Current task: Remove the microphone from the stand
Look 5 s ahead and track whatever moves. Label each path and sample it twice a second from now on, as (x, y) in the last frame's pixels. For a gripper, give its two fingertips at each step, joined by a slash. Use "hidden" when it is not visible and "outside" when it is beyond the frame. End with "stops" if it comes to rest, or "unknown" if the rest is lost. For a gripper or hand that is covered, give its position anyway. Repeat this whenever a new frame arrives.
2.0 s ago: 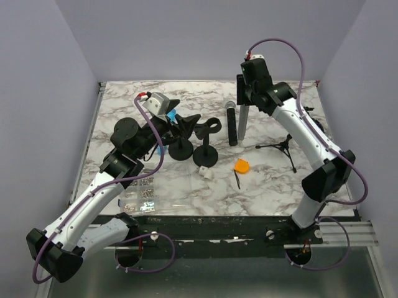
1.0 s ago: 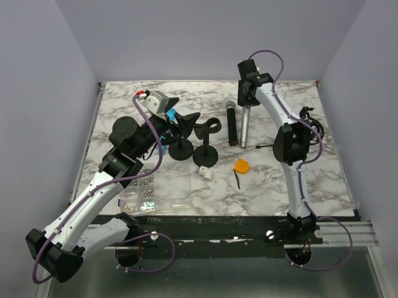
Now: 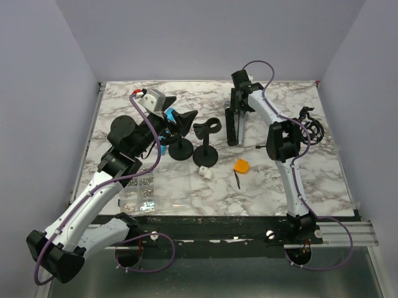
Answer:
black microphone: (230, 123) (221, 124) (215, 124) stops
robot's left gripper: (176, 97)/(196, 109) (177, 97)/(196, 109) (179, 98)/(198, 111) (182, 100)/(201, 112) (189, 103)/(207, 117) stops
robot's right gripper: (236, 111)/(250, 111) (237, 93)/(256, 95) (259, 90)/(282, 94) (301, 106)/(326, 116) (248, 120)/(269, 122) (253, 149)/(275, 153) (269, 135)/(283, 142) (277, 134)/(292, 142) (279, 129)/(294, 135) (280, 128)/(294, 133) (281, 132)/(293, 135)

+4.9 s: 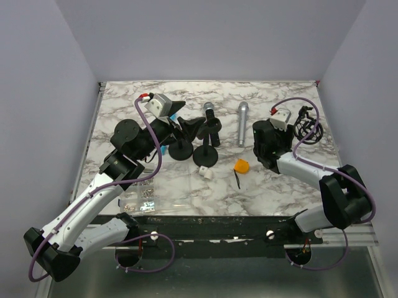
robot's right gripper: (282, 131)/(293, 134) (285, 132)/(289, 134) (285, 133)/(289, 132) (273, 134)/(290, 131) (277, 133)/(291, 134) (279, 129)/(289, 131) (283, 129)/(290, 130) (283, 130)/(287, 129) (283, 132)/(288, 130) (266, 129)/(284, 125) (260, 91)/(282, 93)

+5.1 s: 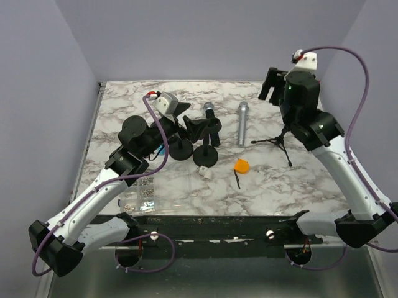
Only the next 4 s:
black tripod stand with shock mount: (290, 131) (290, 131) (290, 131) (288, 131) (287, 133) (282, 140) stops
robot's left gripper: (191, 104)/(209, 118) (187, 103)/(206, 118) (188, 103)/(207, 118) (188, 103)/(207, 119) (188, 103)/(207, 119) (190, 104)/(208, 119) (185, 103)/(204, 119) (112, 113)/(139, 131) (101, 134)/(124, 148)
robot's right gripper: (266, 83)/(289, 87) (303, 96)/(318, 103) (304, 101)/(311, 105) (300, 101)/(306, 105) (299, 108)/(304, 111) (293, 125)/(300, 128) (281, 100)/(304, 106) (313, 102)/(337, 108) (321, 109)/(346, 115)

